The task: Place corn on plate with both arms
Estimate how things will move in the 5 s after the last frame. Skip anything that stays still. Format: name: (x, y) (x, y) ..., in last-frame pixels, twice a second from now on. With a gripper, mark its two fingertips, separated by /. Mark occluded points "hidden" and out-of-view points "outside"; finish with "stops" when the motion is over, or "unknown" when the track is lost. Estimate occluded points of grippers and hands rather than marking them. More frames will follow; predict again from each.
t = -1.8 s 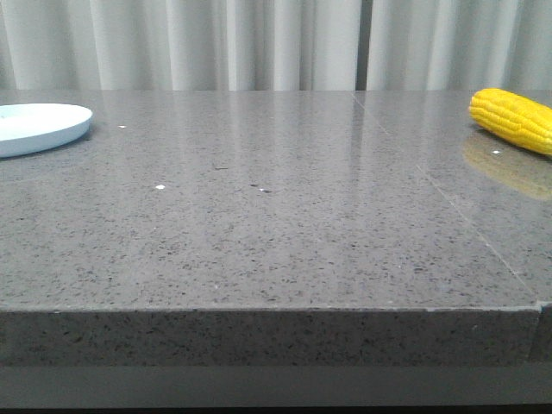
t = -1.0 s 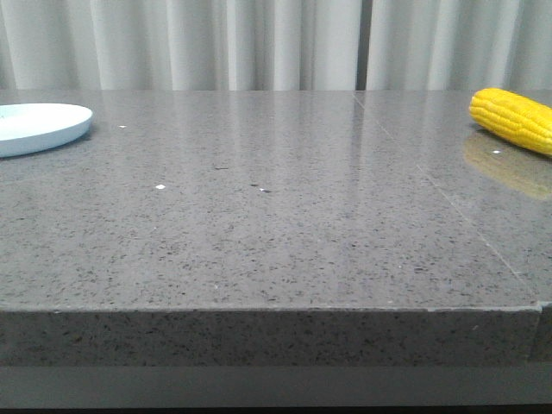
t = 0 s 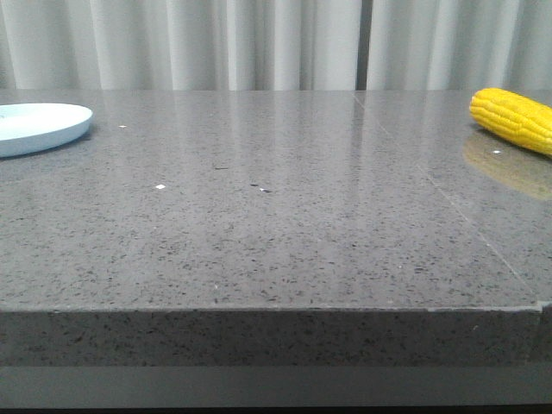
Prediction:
light blue plate: (19, 129) (19, 129) (19, 129) (19, 129) (19, 129) (19, 129) (19, 129) (19, 129) (94, 131) (185, 133) (256, 149)
robot's left gripper: outside outside outside outside outside outside outside outside outside (124, 28)/(125, 28) (194, 77)/(199, 76)

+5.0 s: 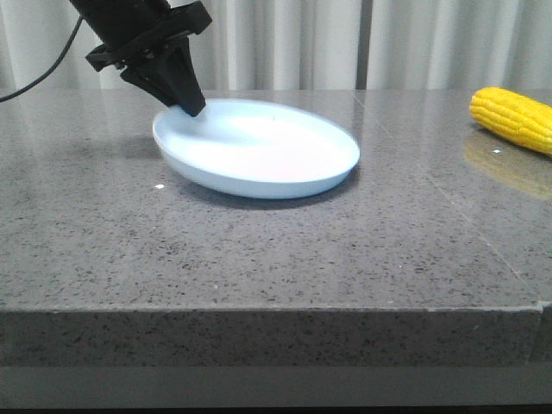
light blue plate: (256, 148) (259, 163) stops
yellow corn cob: (520, 121) (520, 121) (520, 121) (520, 121) (520, 121) (520, 121) (521, 121) (522, 120) (509, 62) (394, 2) (272, 100)
robot's left gripper: (194, 77)/(199, 76) (155, 65)/(187, 61) outside outside outside stops
robot's right gripper: outside outside outside outside outside outside (531, 91)/outside (499, 129)/(547, 125) (485, 69)/(523, 65) outside (250, 107)/(288, 113)

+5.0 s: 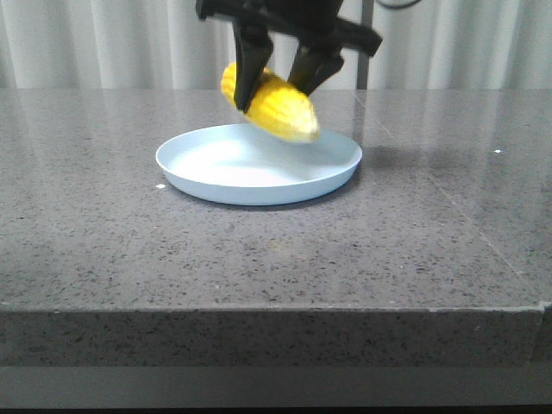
yellow corn cob: (270, 102) (263, 112) (255, 123) (248, 133) stops
robot's right gripper: (249, 108)/(288, 114) (243, 98)/(305, 105) outside outside outside outside stops

